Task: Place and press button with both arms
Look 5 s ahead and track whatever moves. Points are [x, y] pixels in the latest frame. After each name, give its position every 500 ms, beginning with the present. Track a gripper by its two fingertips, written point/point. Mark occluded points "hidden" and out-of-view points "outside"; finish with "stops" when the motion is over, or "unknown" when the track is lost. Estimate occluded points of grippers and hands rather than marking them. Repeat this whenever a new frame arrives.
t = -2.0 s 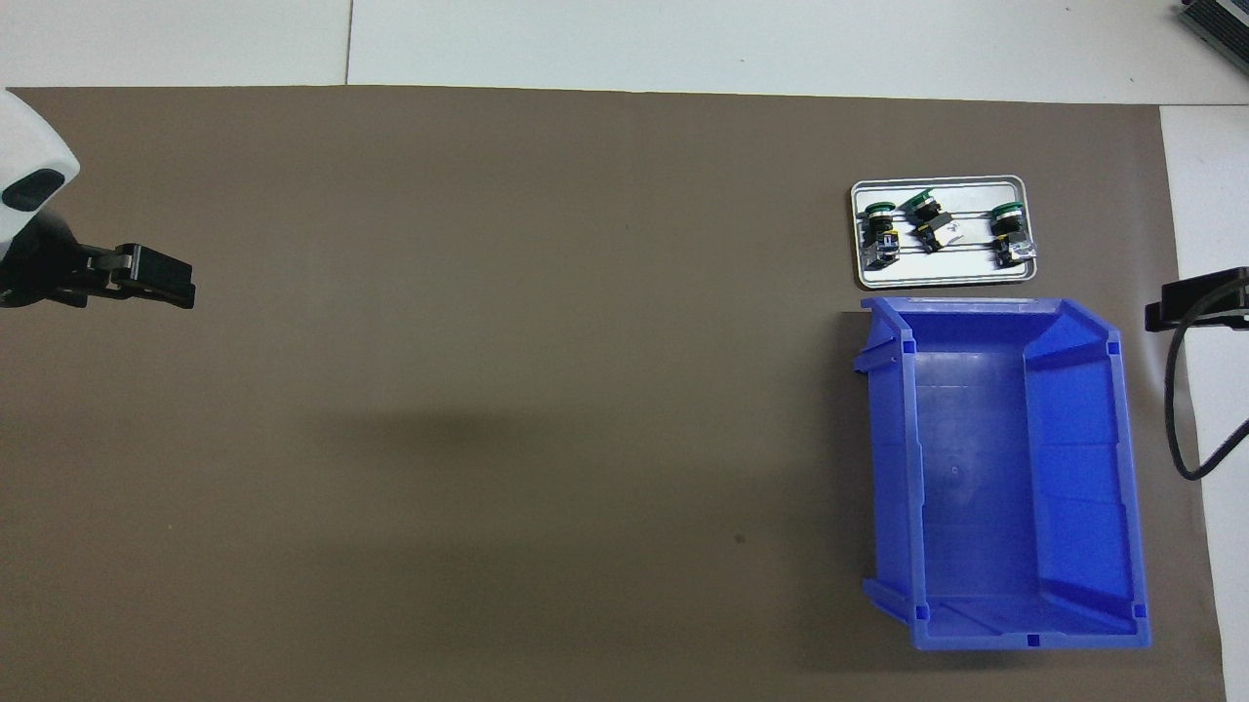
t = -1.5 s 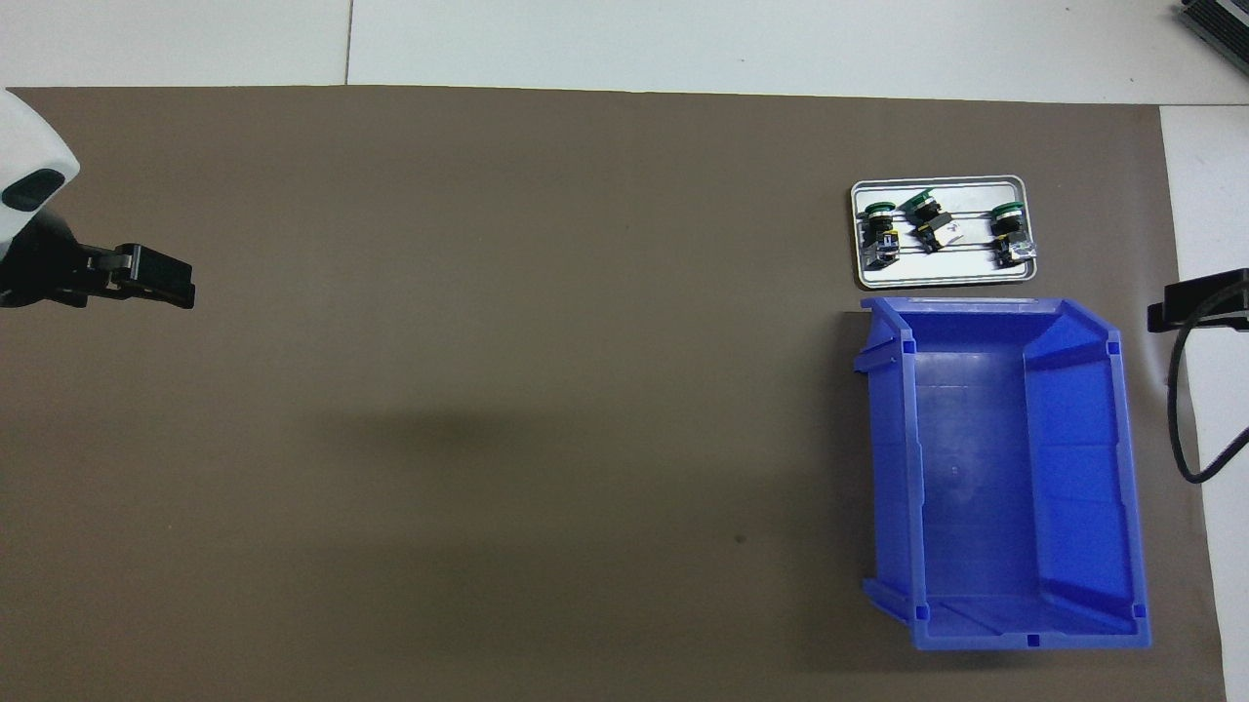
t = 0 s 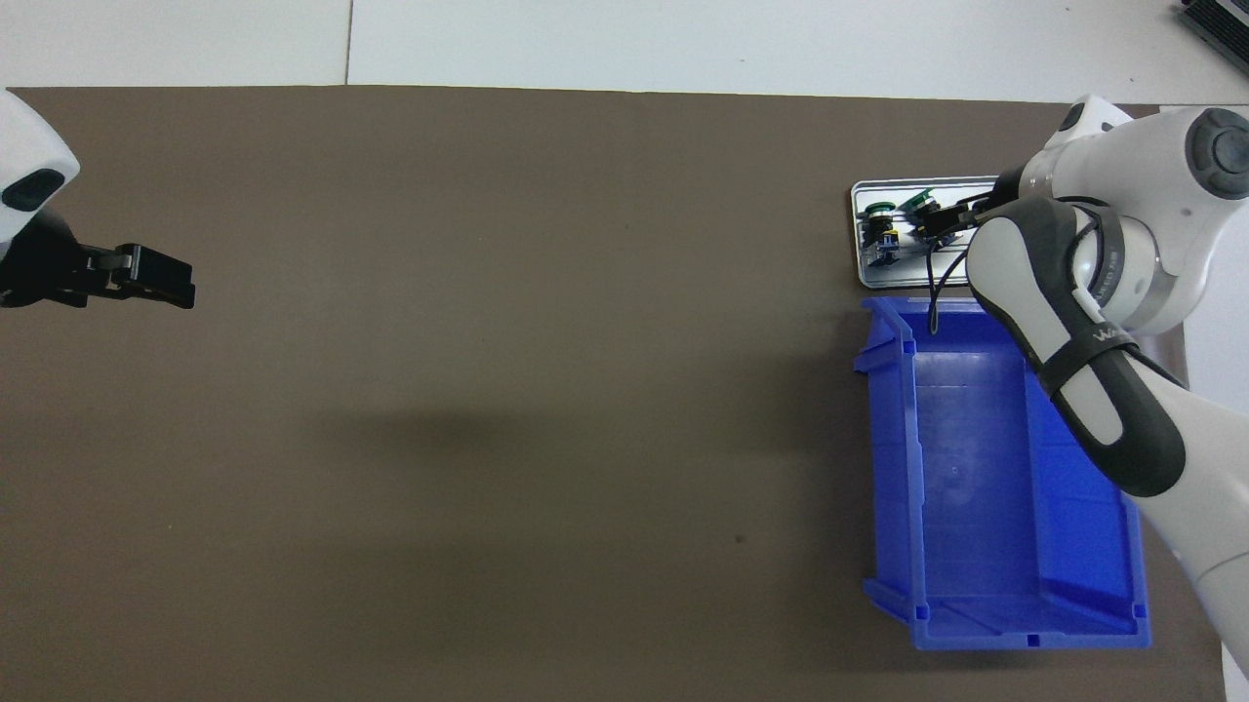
green push button: [931, 218] [931, 218] [935, 198] [943, 165] [946, 164] hidden hidden [523, 380] [515, 387] [499, 399] [492, 396]
robot's right gripper: [997, 201]/[932, 221] [968, 213]/[914, 239] [950, 217]/[925, 228] [966, 173]/[935, 171] [925, 188]/[898, 165] [738, 251]/[729, 216] [589, 333]/[590, 300] [500, 378]/[502, 347] [522, 395]/[522, 365] [490, 413]/[489, 384] [468, 409]/[458, 343]

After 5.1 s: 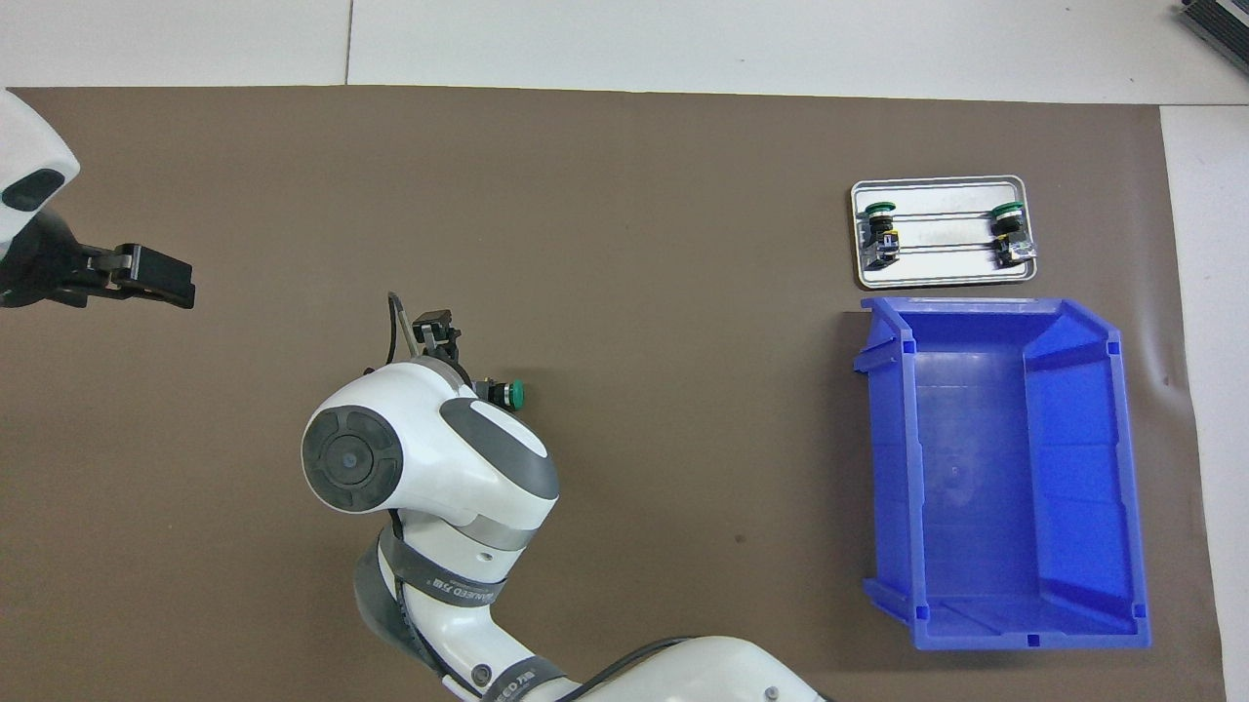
robot's left gripper: [181, 294]/[78, 294] [195, 308]/[94, 304] [265, 311]/[183, 271] [369, 365]/[319, 298] [446, 414]/[423, 339] [484, 438]/[477, 364] [488, 432]/[481, 362] [508, 425]/[498, 360] [512, 427]/[502, 364] [520, 431]/[510, 369] [521, 429]/[511, 371]
robot's right gripper: [468, 408]/[455, 336] [651, 316]/[608, 238] [995, 250]/[908, 196] [1234, 290]/[1115, 263] [1200, 319]/[1086, 311] [1176, 327]/[1066, 319] [1232, 337]/[1117, 336] [1225, 337]/[1111, 336] [1223, 339]/[1110, 338] [1218, 339]/[1105, 339] [1208, 339]/[1095, 340]

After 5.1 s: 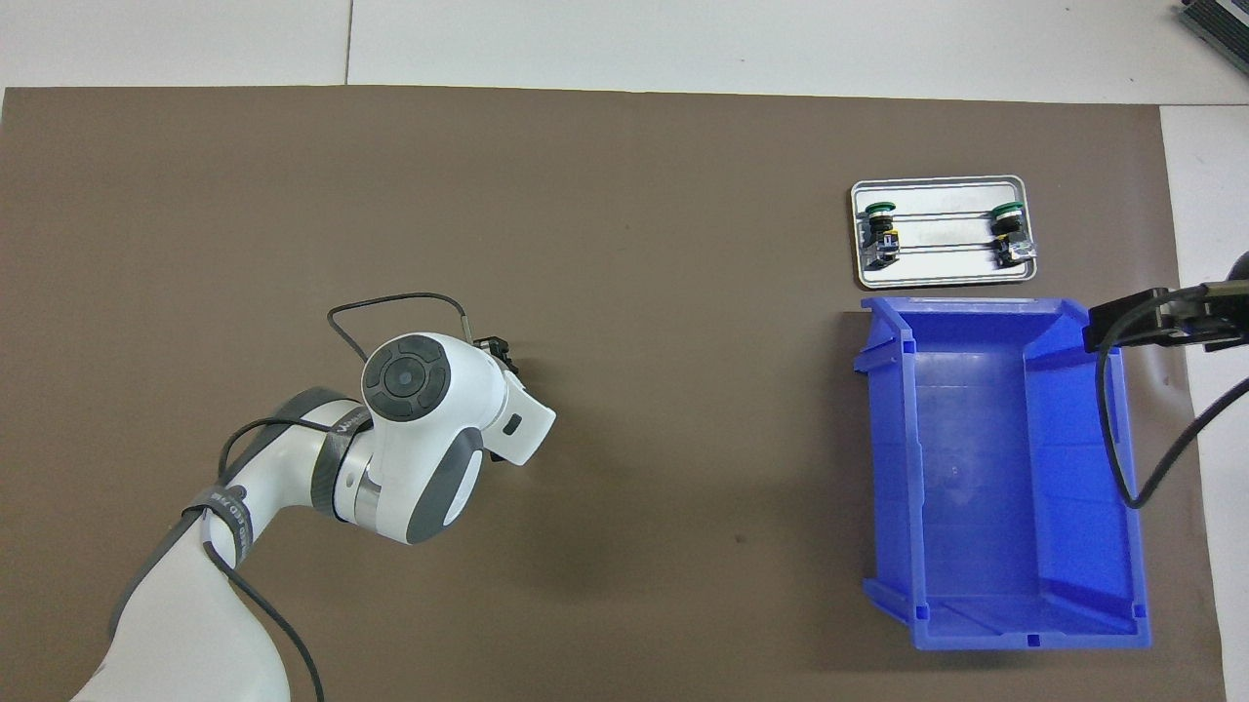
robot's left gripper: [521, 428]/[511, 371] [520, 417]/[514, 377] [519, 410]/[515, 382] [502, 391]/[498, 363] [502, 373]/[496, 345] [488, 356]/[482, 328] [501, 347]/[495, 318] [496, 352]/[490, 324] [504, 354]/[497, 327] [495, 359]/[489, 331] [495, 360]/[489, 332]

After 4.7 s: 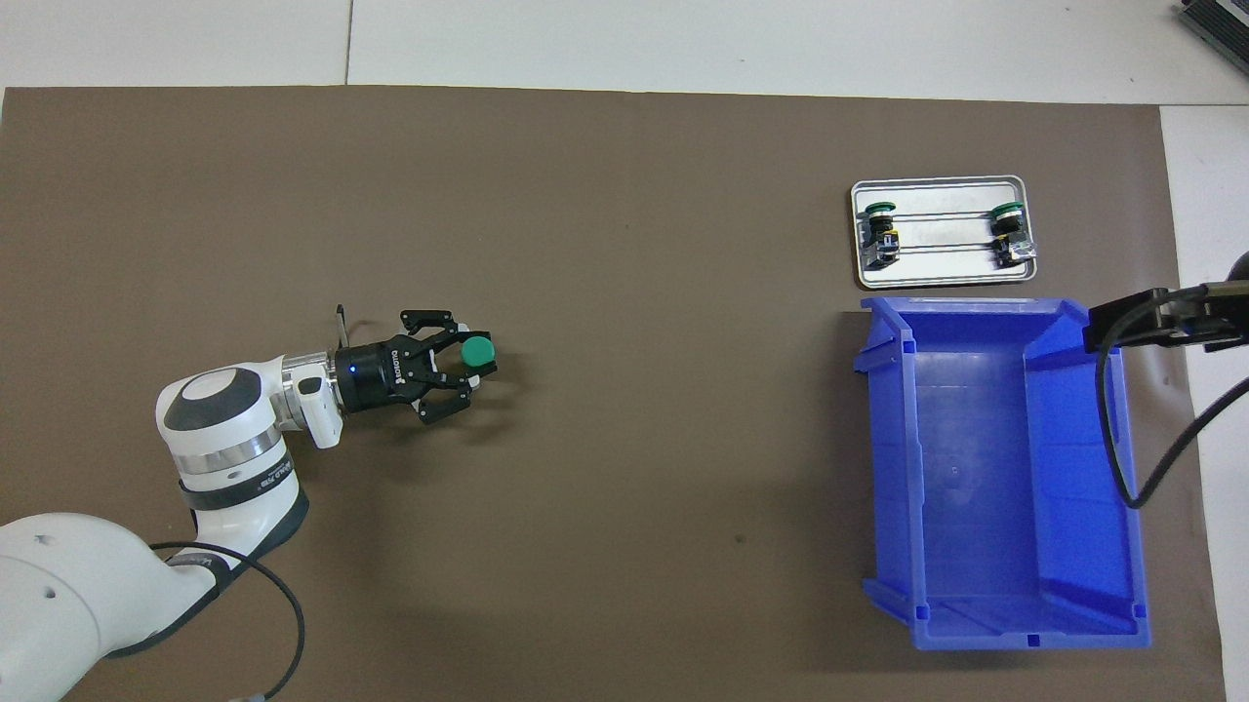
robot's left gripper: [495, 360]/[489, 332] [494, 360]/[488, 332] [484, 368]/[474, 330] [482, 377]/[469, 325] [489, 380]/[477, 328] [499, 387]/[487, 332] [495, 394]/[483, 329] [475, 403]/[466, 336] [403, 416]/[402, 349] [301, 368]/[300, 303] [278, 357]/[236, 315]

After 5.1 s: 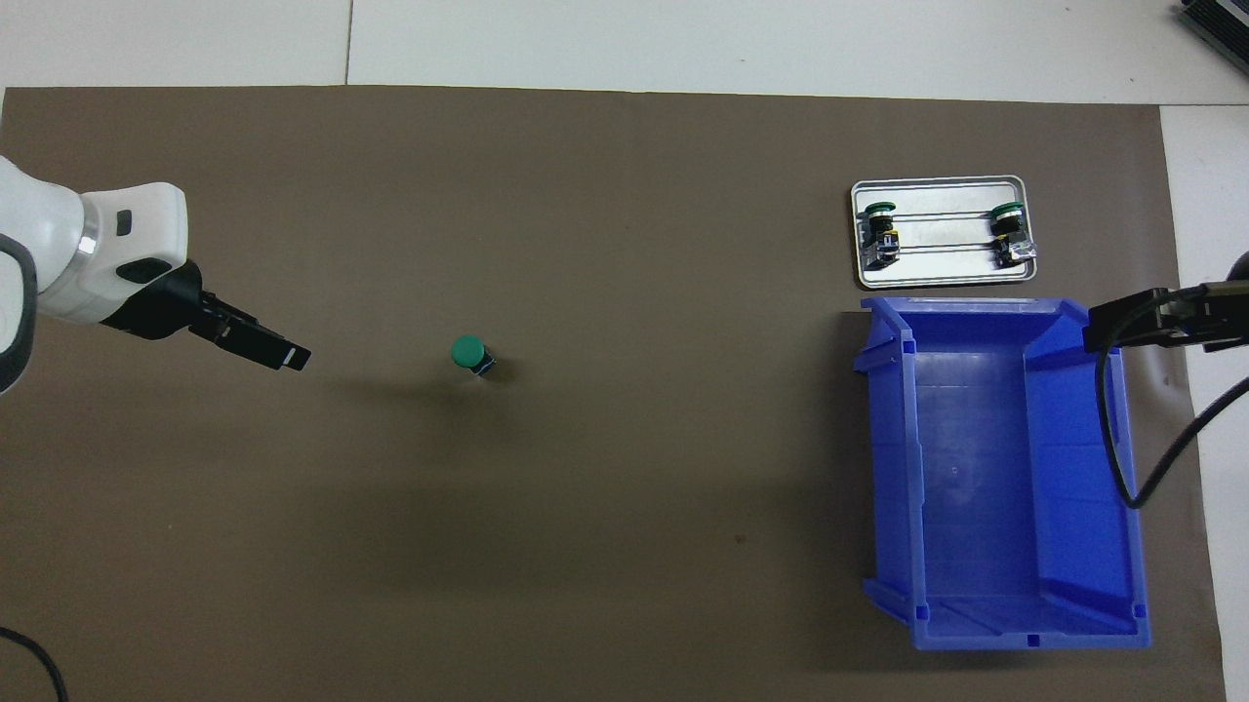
robot's left gripper: [298, 356]/[244, 323] [428, 337]/[359, 344] [449, 345]/[447, 345] [451, 328]/[451, 328] [456, 325]/[456, 325] [460, 326]/[459, 326] [457, 325]/[457, 326] [455, 329]/[454, 329] [459, 338]/[459, 338] stops

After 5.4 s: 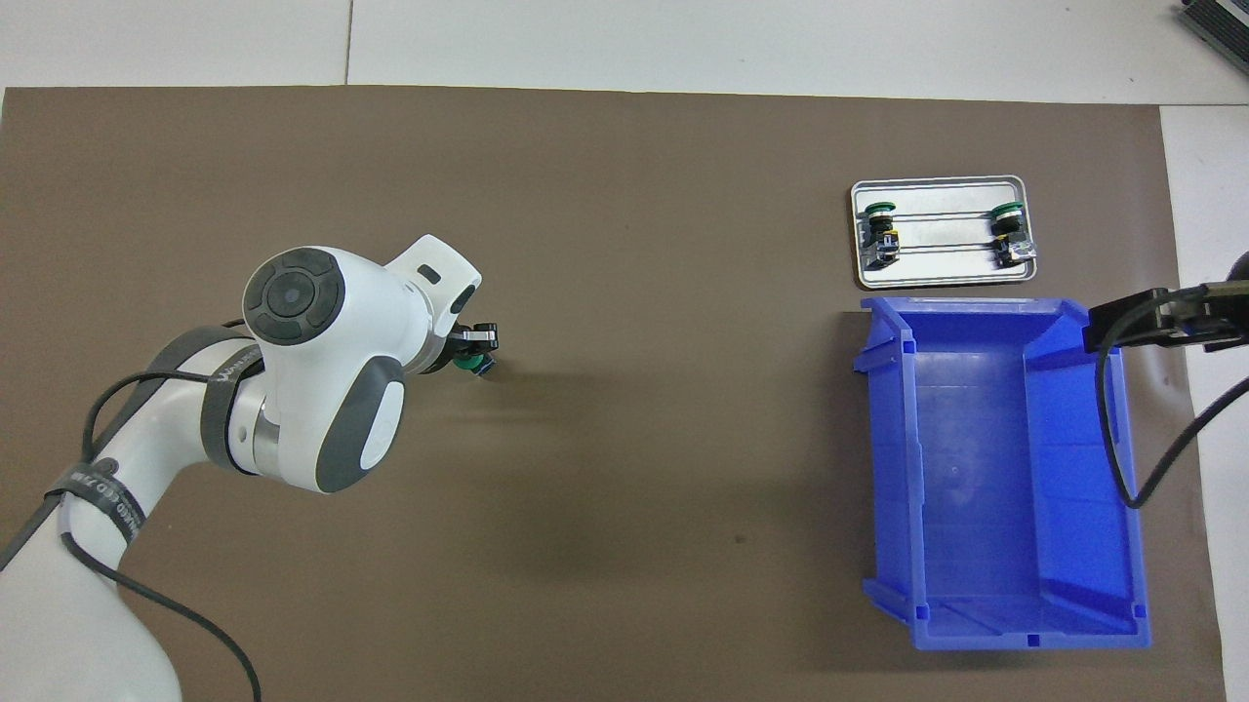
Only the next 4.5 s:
robot's left gripper: [465, 346]/[464, 346] [443, 330]/[400, 336] [264, 304]/[208, 305] [228, 302]/[132, 296] [227, 301]/[130, 295] [183, 298]/[84, 297] [185, 319]/[86, 318] [176, 316]/[73, 314] stops
robot's right gripper: [1208, 339]/[1095, 340] [1208, 339]/[1095, 340] [1208, 339]/[1095, 340] [1208, 339]/[1095, 340] [1208, 339]/[1095, 340] [1205, 338]/[1092, 340] [1033, 318]/[925, 318] [703, 355]/[615, 334] [519, 373]/[442, 363] [506, 334]/[433, 333]

